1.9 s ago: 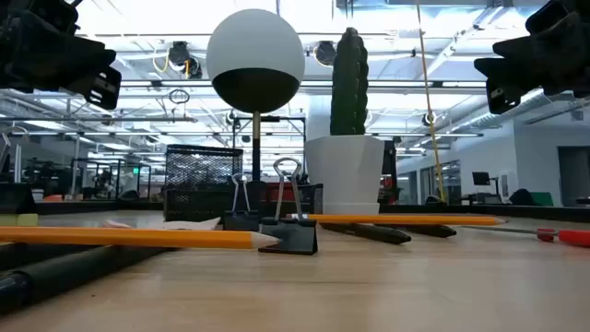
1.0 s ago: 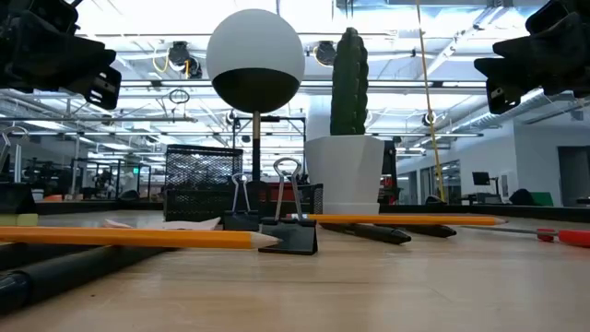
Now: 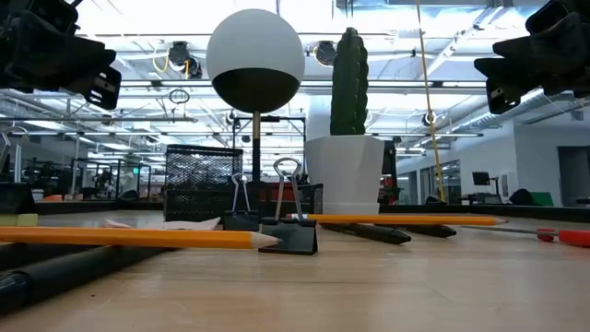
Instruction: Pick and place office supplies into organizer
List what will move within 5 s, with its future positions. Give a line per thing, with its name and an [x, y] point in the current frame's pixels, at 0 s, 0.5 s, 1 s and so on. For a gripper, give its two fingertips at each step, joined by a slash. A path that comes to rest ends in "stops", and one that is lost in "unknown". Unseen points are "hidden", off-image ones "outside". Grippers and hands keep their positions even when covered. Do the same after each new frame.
robot's right gripper: [494, 57]/[478, 69] [494, 57]/[478, 69] [493, 25]/[477, 42] [478, 15]/[466, 35] [467, 28]/[453, 52] outside [310, 46]/[310, 64] [300, 124]/[302, 128] [305, 179]/[307, 174] [304, 204]/[306, 197] [318, 223]/[319, 215]

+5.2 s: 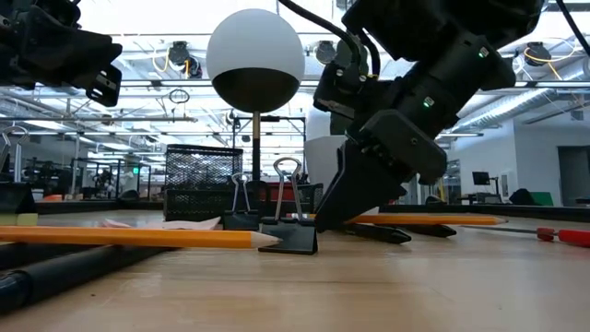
yellow pencil: [397, 219] [397, 219] [390, 219] [377, 213] [346, 186] [316, 154] [289, 122] [266, 95] stops
robot's left gripper: [120, 51]/[111, 45] [120, 50]/[111, 44] [121, 44]/[112, 37] [136, 33]/[130, 27] [147, 42]/[143, 36] [150, 49]/[146, 43] [160, 39]/[153, 30] [206, 40]/[192, 17] [225, 44]/[212, 20] [227, 38]/[219, 22] [224, 34]/[222, 29]
robot's right gripper: [315, 223]/[316, 217] [315, 229]/[316, 226] [314, 231]/[314, 230] [296, 215]/[296, 214] [263, 177]/[263, 177] [226, 102]/[228, 103] [219, 67]/[220, 69] [212, 51]/[213, 52] stops

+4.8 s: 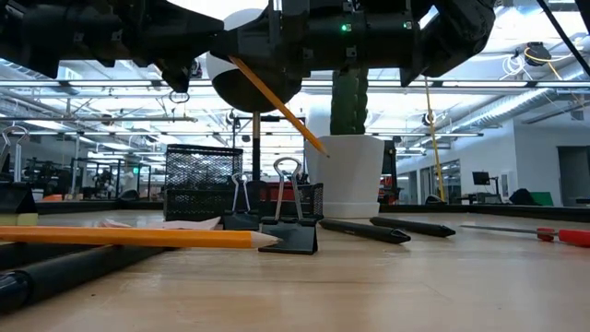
yellow pencil: [267, 92] [270, 89] [267, 90] [246, 92] [223, 82] [202, 77] [187, 96] [188, 121] [189, 147] [189, 162] [189, 162]
robot's left gripper: [225, 35]/[221, 28] [224, 31]/[222, 27] [223, 28]/[222, 25] [204, 32]/[203, 29] [193, 39]/[193, 37] [162, 33]/[162, 31] [155, 56]/[156, 54] [168, 90]/[169, 88] [186, 108]/[188, 105] [196, 93]/[201, 78] [202, 77]/[201, 54]
robot's right gripper: [212, 48]/[213, 50] [212, 44]/[213, 47] [208, 52]/[218, 66] [251, 43]/[257, 60] [296, 25]/[296, 45] [297, 25]/[297, 45] [297, 26]/[297, 47] [298, 32]/[298, 53] [299, 37]/[299, 57] [301, 49]/[301, 68] [317, 87]/[317, 102]

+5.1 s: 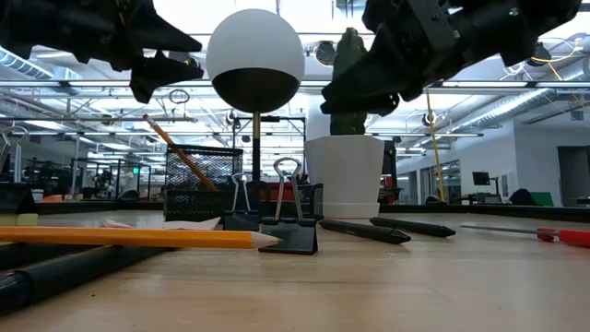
yellow pencil: [136, 237] [136, 237] [136, 237] [136, 237] [136, 237] [136, 237] [135, 237] [132, 238] [120, 129] [172, 97] [203, 55]
black binder clip: [289, 219] [289, 219] [289, 219] [289, 219] [289, 219] [255, 219] [232, 219] stops
robot's left gripper: [203, 72]/[200, 48] [198, 59]/[191, 32] [198, 59]/[190, 32] [198, 58]/[191, 30] [199, 55]/[192, 26] [199, 55]/[191, 26] [198, 56]/[191, 28] [198, 57]/[191, 28] [198, 57]/[191, 28] [200, 49]/[192, 19] [202, 25]/outside
robot's right gripper: [322, 92]/[322, 105] [329, 65]/[325, 83] [258, 19]/[256, 48] [189, 81]/[201, 108] [185, 180]/[199, 192] [186, 227]/[193, 219] [195, 265]/[202, 255] [196, 257]/[197, 256] [181, 154]/[182, 155] [255, 112]/[256, 112] [259, 74]/[261, 73]

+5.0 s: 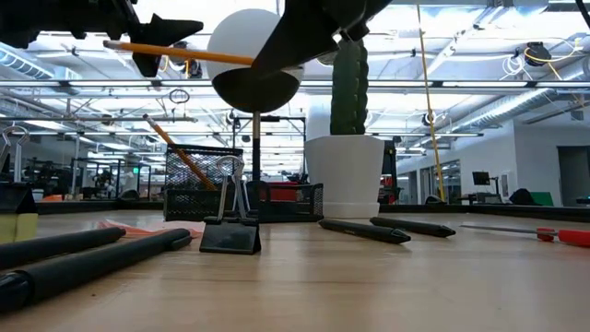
yellow pencil: [203, 55] [227, 42] [232, 24] [232, 25] [233, 22] [234, 23] [232, 28] [225, 29] [217, 37] [203, 67] [199, 92]
robot's left gripper: [202, 25]/outside [199, 23]/outside [200, 28]/outside [201, 30]/outside [196, 17]/[192, 4] [194, 14]/[193, 9] [196, 16]/[195, 11] [193, 8]/[191, 3] [180, 28]/[180, 25] [169, 33]/[169, 31] [176, 59]/[176, 57]
robot's right gripper: [259, 74]/[261, 73] [275, 57]/[276, 57] [276, 41]/[278, 41] [273, 43]/[275, 43] [270, 37]/[272, 38] [271, 48]/[273, 48] [273, 66]/[285, 64] [294, 68]/[305, 62] [328, 72]/[338, 68] stops

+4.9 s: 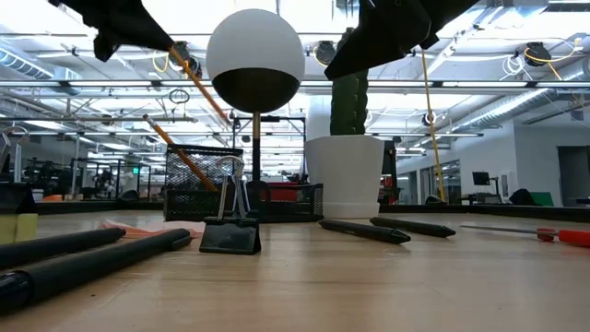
yellow pencil: [198, 84] [202, 126] [193, 155] [187, 163] stops
robot's left gripper: [172, 50]/[173, 48] [182, 88]/[183, 87] [185, 116]/[187, 114] [190, 115]/[191, 114] [202, 98]/[203, 97] [203, 91]/[207, 74] [198, 66]/[195, 37] [203, 55]/[199, 26] stops
robot's right gripper: [330, 73]/[339, 69] [329, 73]/[339, 69] [332, 87]/[341, 83] [330, 95]/[339, 90] [313, 97]/[315, 100] [316, 97]/[315, 102] [294, 100]/[292, 112] [262, 142]/[266, 150] [246, 146]/[253, 155] [237, 134]/[246, 146] [221, 175]/[233, 181]

